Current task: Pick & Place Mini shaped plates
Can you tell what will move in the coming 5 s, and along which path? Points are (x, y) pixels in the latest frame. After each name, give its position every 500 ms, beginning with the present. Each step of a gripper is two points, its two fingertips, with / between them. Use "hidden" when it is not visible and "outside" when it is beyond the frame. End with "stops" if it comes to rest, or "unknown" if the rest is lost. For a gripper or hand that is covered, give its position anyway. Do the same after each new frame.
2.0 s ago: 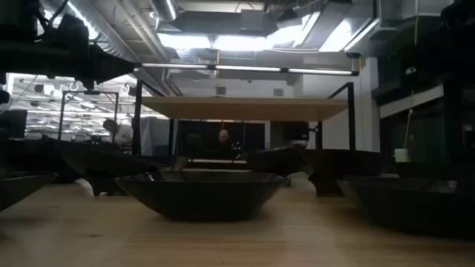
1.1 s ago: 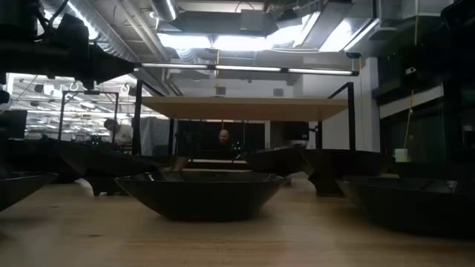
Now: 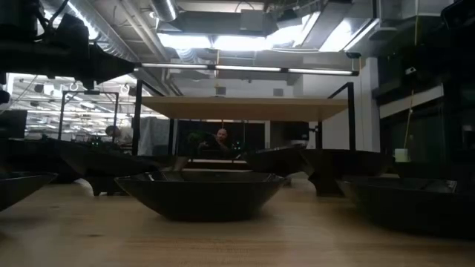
robot's right gripper: (426, 38)/(405, 50) outside outside (367, 10)/(363, 22) (423, 70)/(426, 73) (435, 113)/(445, 109) (427, 158)/(435, 154) (424, 176)/(433, 171) (421, 175)/(431, 171) (427, 185)/(436, 179) (436, 176)/(437, 175)

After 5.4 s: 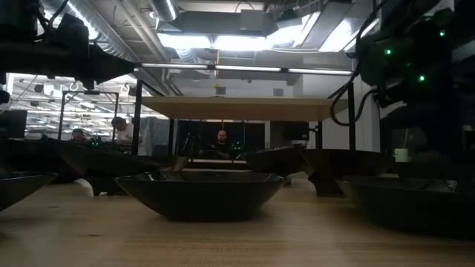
small shallow black plate: (416, 136) (397, 94) (370, 76) (332, 63) (310, 73) (294, 84) (303, 96) stops
robot's right gripper: (437, 148)/(437, 147) (419, 109)/(420, 108) (374, 73)/(374, 72) (330, 55)/(330, 55) (302, 52)/(302, 52) (303, 85)/(303, 85) (309, 96)/(309, 95) (309, 97)/(309, 96) (306, 78)/(306, 77) (331, 58)/(333, 62) (370, 72)/(375, 79)

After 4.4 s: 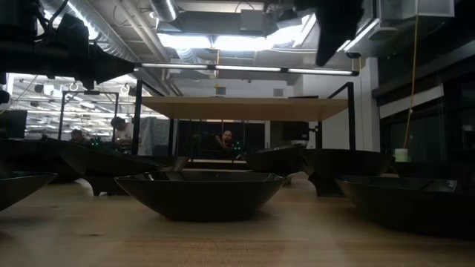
angular black mini plate: (426, 173) (426, 173) (426, 173) (426, 173) (426, 173) (419, 164) (386, 122) (352, 80) (313, 42) (263, 36) (252, 75)
robot's right gripper: (321, 61)/(322, 63) (360, 61)/(366, 69) (392, 112)/(397, 117) (408, 153)/(412, 155) (413, 176)/(417, 176) (407, 178)/(412, 178) (401, 154)/(401, 154) (353, 75)/(353, 75) (286, 7)/(286, 7) (249, 6)/(249, 6) (246, 75)/(246, 75)

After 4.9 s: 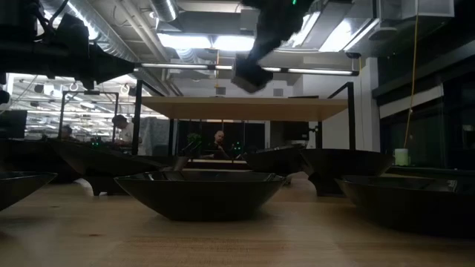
angular black mini plate: (252, 74) (254, 81) (256, 87) (258, 93) stops
robot's right gripper: (244, 65)/(244, 65) (252, 79)/(252, 79) (251, 80)/(252, 79) (243, 26)/(244, 32) outside outside outside outside outside outside outside

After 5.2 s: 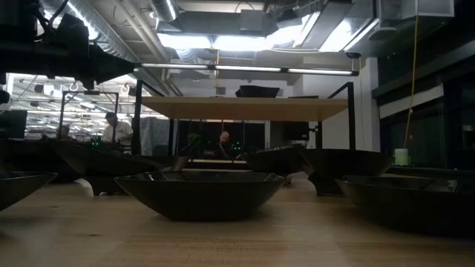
rounded black mini plate: hidden hidden hidden hidden hidden hidden hidden (277, 38) (225, 52) (195, 57) (199, 73)
robot's right gripper: outside outside outside outside outside outside outside (287, 9)/(287, 9) (245, 46)/(245, 46) (205, 46)/(205, 46) (207, 70)/(207, 70)

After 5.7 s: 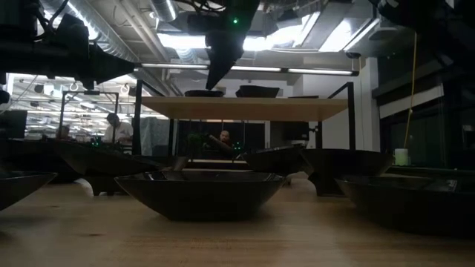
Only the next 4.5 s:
robot's right gripper: (209, 84)/(210, 84) (219, 64)/(220, 64) (259, 57)/(257, 61) (271, 126)/(269, 122) (274, 138)/(273, 133) (264, 130)/(264, 126) (274, 153)/(272, 147) (271, 150)/(271, 149) (265, 117)/(265, 116) (282, 109)/(281, 108)

